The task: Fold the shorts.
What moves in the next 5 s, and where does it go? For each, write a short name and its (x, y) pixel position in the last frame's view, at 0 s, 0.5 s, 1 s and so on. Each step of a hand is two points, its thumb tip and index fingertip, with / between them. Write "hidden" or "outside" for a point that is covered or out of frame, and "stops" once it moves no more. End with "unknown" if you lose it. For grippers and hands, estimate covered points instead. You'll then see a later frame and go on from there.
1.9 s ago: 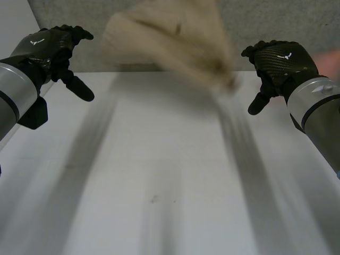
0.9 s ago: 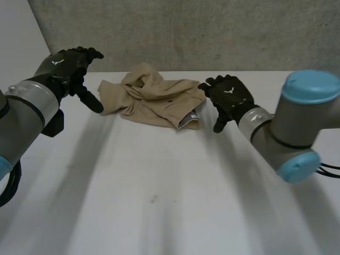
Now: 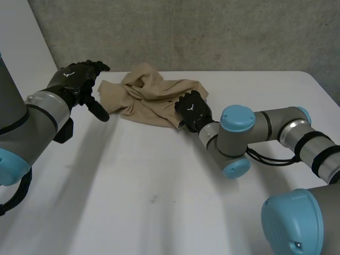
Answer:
khaki shorts: (153, 99) (180, 84) (199, 92) (207, 132) (212, 157) (197, 97) (178, 70) (178, 126) (184, 143) (189, 154) (190, 137)
left robot hand: (107, 119)/(108, 69) (103, 108)/(103, 54) (110, 120)/(110, 64) (132, 164)/(136, 110) (150, 194)/(151, 149) (122, 100)/(121, 80) (101, 63)/(103, 53) (119, 149)/(122, 128) (121, 139)/(127, 118) (125, 125)/(133, 106) (132, 104)/(139, 85)
right robot hand: (185, 126)/(177, 107) (206, 59)/(194, 44) (225, 42)/(207, 23) (242, 98)/(212, 63) (238, 131)/(208, 93) outside outside (241, 146)/(226, 121) (250, 147)/(236, 124) (254, 141)/(240, 118) (247, 118)/(234, 96)

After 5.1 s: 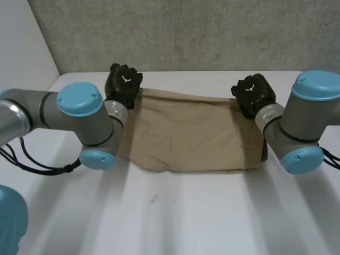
khaki shorts: (190, 133) (190, 133) (176, 51) (173, 122) (181, 146) (181, 153) (180, 155) (180, 154) (179, 154) (177, 149) (176, 150)
left robot hand: (133, 100)/(140, 81) (131, 100)/(139, 81) outside (85, 10)/(93, 0) (114, 55)/(118, 38) (127, 85)/(135, 41) (129, 130)/(138, 82) (130, 181)/(137, 136) (132, 232)/(136, 189) (124, 202)/(128, 155) (134, 229)/(136, 187)
right robot hand: (246, 115)/(234, 92) (247, 114)/(235, 91) outside (271, 57)/(261, 27) (247, 84)/(239, 60) (243, 102)/(230, 62) (249, 124)/(235, 88) (255, 148)/(242, 121) (261, 172)/(249, 155) (251, 161)/(244, 146) (253, 164)/(247, 149)

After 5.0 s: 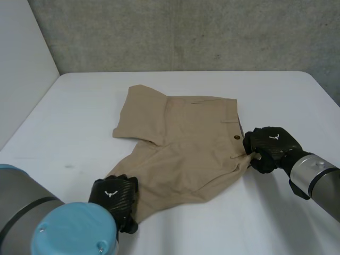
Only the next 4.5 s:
khaki shorts: (176, 150) (177, 151) (177, 152) (177, 152) (177, 152) (180, 141) (178, 148) (177, 155) stops
left robot hand: (134, 229)/(136, 187) (132, 225)/(134, 187) (130, 221)/(132, 186) (124, 245)/(127, 200) (133, 226)/(137, 198) (117, 187)/(120, 162) (111, 190)/(118, 163) (104, 193)/(115, 163) (102, 187)/(114, 155) (106, 207)/(119, 176)
right robot hand: (253, 164)/(247, 149) (253, 166)/(247, 152) (253, 168)/(246, 155) (251, 170)/(245, 158) (251, 172)/(244, 160) (254, 167)/(248, 152) (252, 188)/(242, 165) (250, 209)/(236, 178) (244, 219)/(231, 189) (259, 196)/(250, 178)

